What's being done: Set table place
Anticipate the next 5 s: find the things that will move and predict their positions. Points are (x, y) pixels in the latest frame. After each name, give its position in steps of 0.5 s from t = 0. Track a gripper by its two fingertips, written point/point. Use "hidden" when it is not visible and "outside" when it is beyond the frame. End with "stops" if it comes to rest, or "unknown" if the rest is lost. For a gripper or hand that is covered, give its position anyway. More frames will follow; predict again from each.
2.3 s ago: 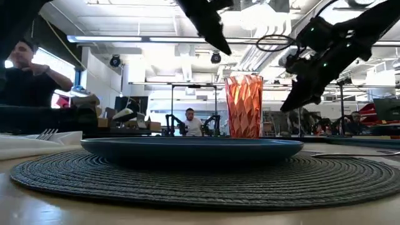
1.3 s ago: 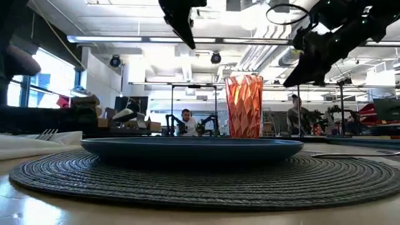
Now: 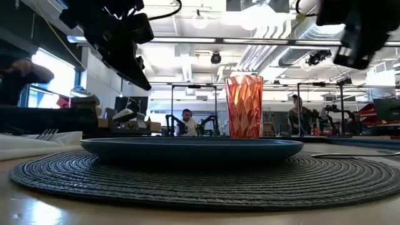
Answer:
metal spoon: (361, 155) (361, 155) (364, 152) (380, 126) (385, 76) (355, 65) (332, 65) (315, 67) (310, 69) (312, 71) (306, 51)
left gripper: (148, 90)/(151, 88) (145, 88)/(149, 85) (143, 86)/(147, 83) (145, 84)/(149, 81) (153, 75)/(157, 71) (194, 26)/(196, 20) (249, 21)/(254, 6) (280, 38)/(291, 17) (280, 44)/(289, 29) (282, 43)/(286, 36) (279, 23)/(282, 18)
right gripper: (361, 69)/(335, 63) (377, 120)/(357, 116) (390, 158)/(375, 156) (391, 137)/(379, 135) (378, 94)/(372, 90) (345, 71)/(342, 66) (323, 67)/(321, 62) (309, 71)/(306, 66) (304, 72)/(300, 66) (305, 72)/(301, 66) (322, 56)/(310, 44)

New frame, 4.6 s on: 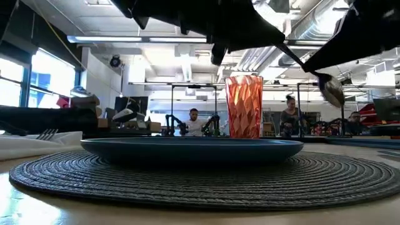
metal spoon: (312, 71) (303, 44) (292, 33) (281, 40) (279, 36) (279, 29) (282, 24) (306, 25) hidden (388, 144) (391, 144)
metal table knife: (392, 153) (392, 153) (392, 153) (392, 153) (392, 153) (392, 153) (392, 153) (392, 153) (392, 153) (383, 154) (377, 155)
left gripper: (282, 43)/(285, 38) (277, 16)/(280, 12) (275, 4)/(278, 2) (275, 9)/(279, 4) (274, 5)/(278, 2) (276, 2)/(279, 0) (276, 12)/(278, 4) (244, 34)/(242, 22) (225, 67)/(228, 59) (216, 84)/(221, 77) (213, 87)/(218, 80)
right gripper: (306, 72)/(302, 66) (319, 52)/(309, 38) (305, 43)/(297, 23) (289, 42)/(282, 20) (283, 40)/(276, 20) (274, 40)/(268, 27) (280, 34)/(279, 28) (312, 33)/(310, 29) outside outside outside

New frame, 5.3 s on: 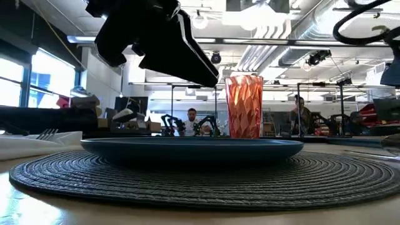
left gripper: (212, 88)/(217, 81) (213, 87)/(218, 81) (213, 82)/(218, 76) (212, 66)/(217, 61) (211, 70)/(216, 64) (210, 73)/(215, 66) (209, 73)/(214, 67) (210, 71)/(216, 64) (168, 36)/(172, 30) (138, 25)/(140, 20) (134, 39)/(136, 35)
right gripper: outside outside outside outside outside outside outside outside (248, 71)/(244, 67) (242, 59)/(239, 54) (268, 53)/(265, 49)

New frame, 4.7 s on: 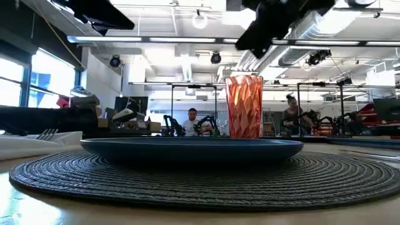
left gripper: (132, 29)/(134, 25) (135, 45)/(137, 41) (134, 43)/(136, 39) (127, 43)/(128, 39) (119, 43)/(120, 38) (112, 44)/(113, 40) (105, 49)/(105, 44) (97, 53)/(98, 49) stops
right gripper: (238, 50)/(235, 46) (288, 55)/(286, 51) (301, 61)/(299, 56) (304, 67)/(302, 63) (307, 74)/(305, 70) (309, 78)/(307, 74) (308, 78)/(307, 74) (308, 79)/(306, 74) (310, 70)/(309, 65) (313, 61)/(311, 56) (314, 58)/(312, 54)

